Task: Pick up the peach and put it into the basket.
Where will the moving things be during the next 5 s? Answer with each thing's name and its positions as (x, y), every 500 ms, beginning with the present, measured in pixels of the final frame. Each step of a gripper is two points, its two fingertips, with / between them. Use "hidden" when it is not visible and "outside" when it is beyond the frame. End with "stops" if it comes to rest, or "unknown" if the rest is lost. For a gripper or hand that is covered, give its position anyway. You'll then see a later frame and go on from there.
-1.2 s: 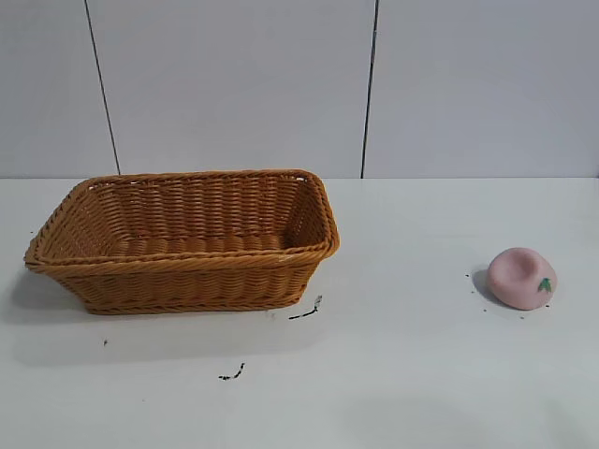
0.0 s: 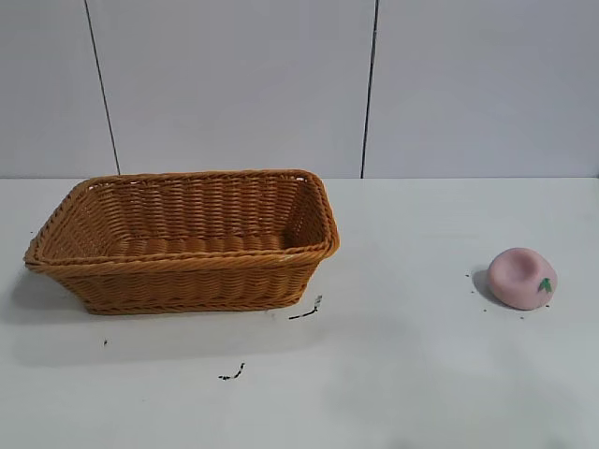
pink peach: (521, 278) (521, 278) (521, 278) (521, 278) (522, 274) (520, 203) (479, 51) (295, 54) (226, 176) (198, 229) (198, 236)
black robot gripper: outside outside (493, 213)/(581, 209) (486, 256)/(570, 251) (494, 284)/(557, 277) (517, 214)/(540, 202) (473, 60)/(500, 45) (291, 61)/(312, 48) (223, 186)/(242, 174) (233, 197)/(264, 188) (293, 132)/(348, 126)

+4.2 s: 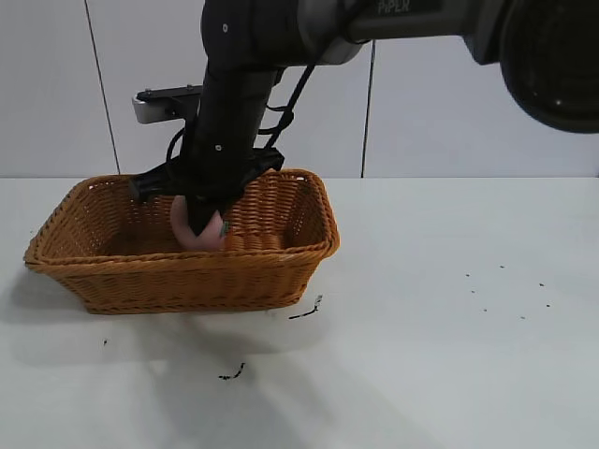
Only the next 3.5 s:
pink peach: (198, 225) (198, 232) (198, 239) stops
black robot gripper: (197, 236)/(213, 224) (257, 171)/(297, 163) (317, 106)/(381, 101) (429, 72)/(506, 72) (480, 57)/(564, 61) outside outside outside

